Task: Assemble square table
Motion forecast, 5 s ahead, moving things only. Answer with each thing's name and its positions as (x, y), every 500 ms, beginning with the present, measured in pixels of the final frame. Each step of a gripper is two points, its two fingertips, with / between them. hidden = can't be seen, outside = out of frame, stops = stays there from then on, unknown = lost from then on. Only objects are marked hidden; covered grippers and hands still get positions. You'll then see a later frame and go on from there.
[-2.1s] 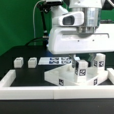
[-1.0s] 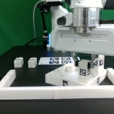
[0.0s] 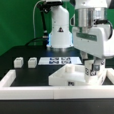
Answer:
white tagged table leg: (91, 72) (91, 72) (91, 72) (91, 72) (91, 72) (90, 72) (90, 72) (92, 71) (92, 71) (88, 71) (84, 71)
white tagged table leg: (99, 62) (99, 62) (99, 62) (99, 62) (99, 62) (99, 62) (99, 62) (96, 61) (99, 61) (100, 62) (100, 63)
gripper: (87, 65)/(94, 69) (84, 65)/(99, 69) (82, 67)/(103, 69) (81, 68)/(103, 68) (80, 69)/(100, 67) (83, 68)/(97, 67) (85, 68)/(94, 67) (87, 67)/(97, 68) (88, 67)/(97, 68) (85, 67)/(93, 68) (77, 66)/(83, 68)

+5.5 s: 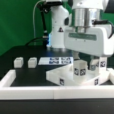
gripper: (77, 65)/(90, 70) (79, 64)/(93, 68) (79, 59)/(93, 62) (72, 54)/(86, 56) (72, 55)/(87, 56) (67, 55)/(80, 57) (62, 58)/(76, 60) (62, 59)/(75, 61) (57, 63)/(70, 65) (56, 67)/(69, 71) (60, 67)/(66, 69)

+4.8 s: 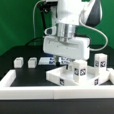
white square tabletop: (78, 76) (77, 74) (77, 74) (78, 74) (79, 73) (80, 71) (79, 70) (73, 68) (67, 68) (66, 69) (68, 71)
white tagged table leg: (80, 71) (82, 71) (83, 71) (84, 70) (90, 67) (95, 64) (98, 61) (93, 58) (87, 56) (82, 55) (81, 56)
white tagged table leg: (101, 63) (100, 62) (100, 62) (99, 62) (95, 59) (91, 57) (85, 54) (73, 53) (63, 53) (56, 54) (55, 56)
gripper: (57, 66)/(69, 70) (61, 68)/(62, 69) (61, 68)/(62, 68) (61, 68)/(62, 68) (59, 68)/(60, 68) (59, 68)/(60, 68) (58, 68)/(60, 68) (57, 69)/(58, 68) (56, 69)/(57, 69) (62, 73)/(63, 72) (66, 76)/(66, 76)

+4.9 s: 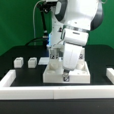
white square tabletop: (67, 71) (72, 72) (78, 75) (80, 77) (82, 77) (89, 78) stops
white tagged table leg: (80, 56) (85, 57) (91, 59) hidden hidden hidden hidden hidden hidden (100, 61) (100, 61)
white tagged table leg: (54, 56) (58, 57) (63, 59) (61, 60) (64, 60) (70, 61) stops
gripper: (66, 76)/(66, 76) (71, 78)/(71, 77) (78, 82)/(78, 81) (80, 83)/(80, 82) (83, 83)/(82, 83) (91, 85)/(91, 84) (91, 85)/(91, 84) (90, 85)/(88, 78) (90, 85)/(87, 76) (89, 70)/(88, 64) (85, 64)/(91, 60)

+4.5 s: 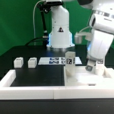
gripper: (89, 70)/(88, 64) (85, 64)/(91, 60) (84, 64)/(90, 60) (72, 58)/(86, 58) (69, 59)/(84, 58) (69, 58)/(84, 58) (61, 56)/(80, 56) (58, 56)/(77, 57) (38, 57)/(56, 56) (27, 57)/(45, 57) (16, 58)/(33, 58)

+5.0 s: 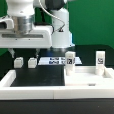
gripper: (16, 58)/(33, 58) (15, 59)/(32, 59) (20, 60)/(36, 59) (21, 60)/(37, 59) (24, 61)/(40, 60) (26, 61)/(41, 60) (26, 61)/(41, 60) (26, 61)/(40, 60) (26, 61)/(41, 60) (27, 61)/(41, 60) (27, 62)/(41, 61)

